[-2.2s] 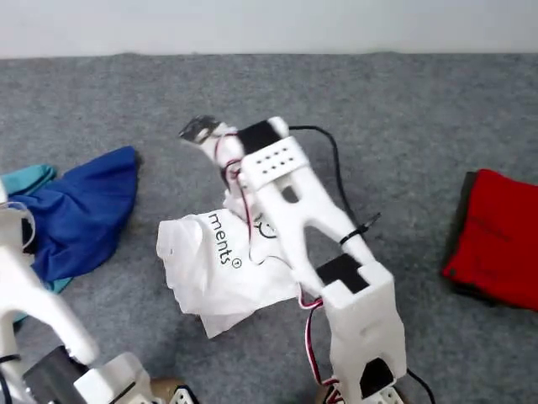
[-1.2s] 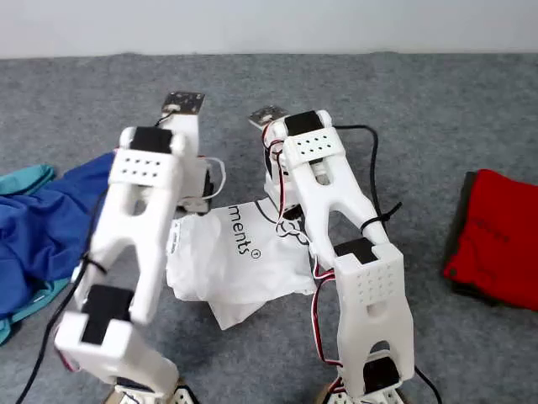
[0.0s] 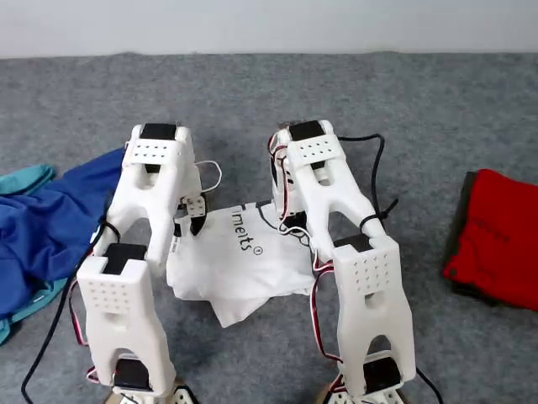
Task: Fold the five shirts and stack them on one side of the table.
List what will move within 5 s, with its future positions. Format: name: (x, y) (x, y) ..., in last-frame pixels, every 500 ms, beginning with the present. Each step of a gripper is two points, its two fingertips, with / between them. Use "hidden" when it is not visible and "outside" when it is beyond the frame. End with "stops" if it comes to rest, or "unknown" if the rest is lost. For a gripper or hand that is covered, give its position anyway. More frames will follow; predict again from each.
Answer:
left gripper: (177, 237)/(194, 235) (165, 222)/(184, 220) (180, 194)/(199, 193) (168, 202)/(185, 201) (159, 218)/(174, 217) (192, 228)/(205, 228) (160, 231)/(173, 229) (84, 218)/(101, 212) (7, 252)/(19, 244) (0, 270)/(8, 263) (0, 271)/(10, 264)
right gripper: (297, 227)/(303, 224) (301, 227)/(308, 223) (300, 227)/(307, 224) (301, 227)/(308, 223) (303, 226)/(309, 223) (302, 227)/(309, 223) (297, 223)/(306, 219) (279, 233)/(294, 226) (252, 276)/(268, 260) (235, 309)/(247, 287) (235, 316)/(245, 291)

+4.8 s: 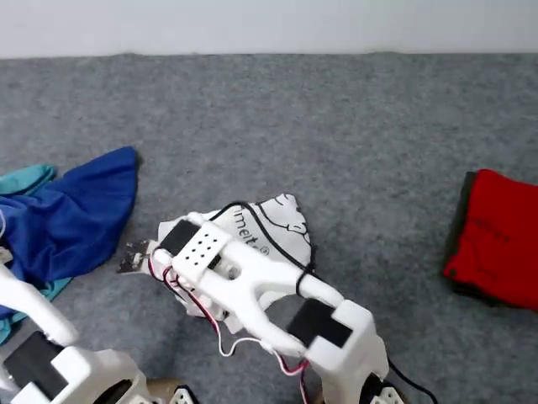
white printed shirt: (238, 256) (238, 256) (238, 256) (238, 256) (238, 257) (237, 257) (232, 252) (225, 250) stops
right gripper: (231, 318)/(243, 295) (242, 313)/(249, 285) (243, 309)/(249, 287) (224, 286)/(231, 275) (199, 262)/(209, 252) (199, 259)/(205, 254) (192, 237)/(197, 232) (180, 230)/(185, 225) (173, 230)/(178, 225) (176, 235)/(187, 226) (209, 274)/(220, 263)

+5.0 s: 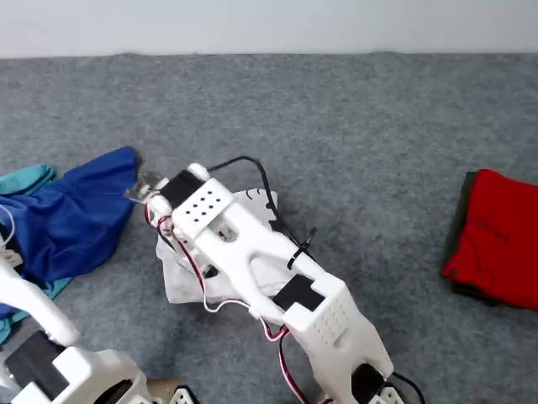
white printed shirt: (222, 248) (218, 254) (216, 259) (219, 260) (223, 261) (228, 258) stops
right gripper: (209, 274)/(220, 263) (203, 258)/(214, 248) (202, 243)/(213, 234) (222, 231)/(232, 224) (243, 220)/(250, 215) (265, 214)/(272, 210) (240, 224)/(251, 217) (215, 278)/(226, 269) (216, 272)/(230, 266) (223, 248)/(241, 247) (237, 236)/(259, 238)

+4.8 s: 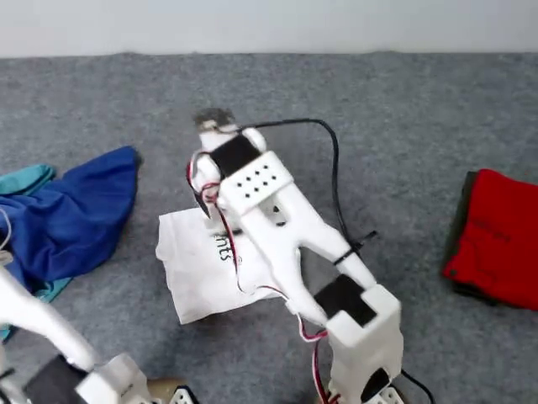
white printed shirt: (229, 258) (229, 258) (229, 258) (229, 258) (229, 257) (258, 249) (325, 223) (362, 200) (360, 202) stops
left gripper: (0, 273)/(10, 266) (14, 283)/(27, 276) (17, 285)/(30, 278) (17, 286)/(30, 279) (17, 286)/(30, 279) (14, 283)/(27, 276) (10, 279)/(23, 272) stops
right gripper: (228, 233)/(248, 235) (250, 240)/(275, 242) (254, 247)/(282, 248) (254, 254)/(285, 253) (255, 257)/(286, 257) (290, 242)/(317, 243) (359, 207)/(383, 198) (377, 185)/(398, 172) (348, 198)/(370, 187) (318, 212)/(342, 201) (334, 215)/(358, 207)

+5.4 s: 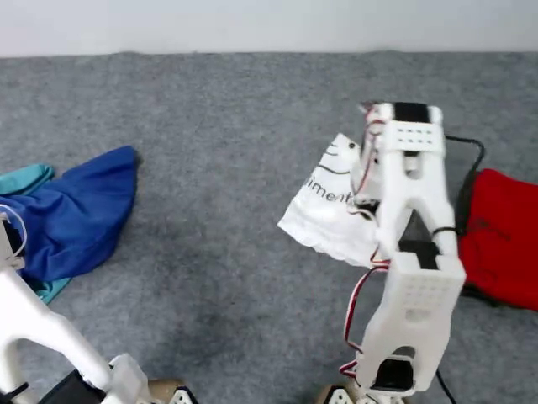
white printed shirt: (356, 205) (356, 205) (356, 205) (356, 205) (356, 205) (356, 204) (355, 203) (365, 200) (414, 192) (479, 190) (501, 228)
right gripper: (370, 211)/(393, 207) (377, 251)/(403, 247) (401, 215)/(425, 216) (398, 196)/(424, 202) (377, 190)/(409, 201) (366, 189)/(395, 200) (361, 191)/(382, 199) (368, 191)/(381, 194) (420, 175)/(427, 177) (488, 174)/(494, 176) (518, 216)/(525, 218)

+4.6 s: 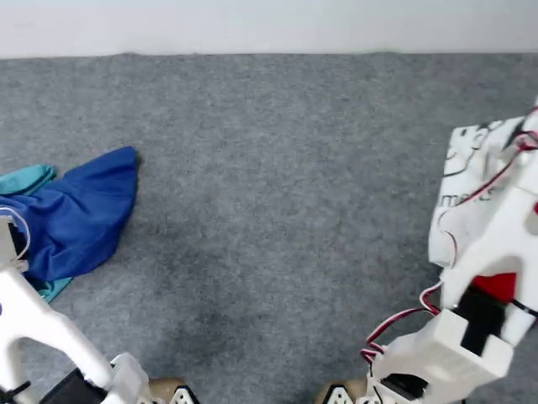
white printed shirt: (493, 195) (504, 237) (517, 237) stops
left gripper: (11, 280)/(24, 274) (11, 280)/(24, 274) (11, 280)/(24, 274) (11, 280)/(24, 274) (11, 280)/(24, 274) (11, 280)/(24, 274) (11, 280)/(24, 274) (11, 280)/(24, 274) (15, 286)/(29, 279) stops
right gripper: (500, 181)/(507, 183) (523, 225)/(530, 227) outside outside (508, 223)/(524, 230) (506, 237)/(519, 244) outside outside (514, 219)/(532, 227) (501, 208)/(520, 215) (489, 207)/(509, 212)

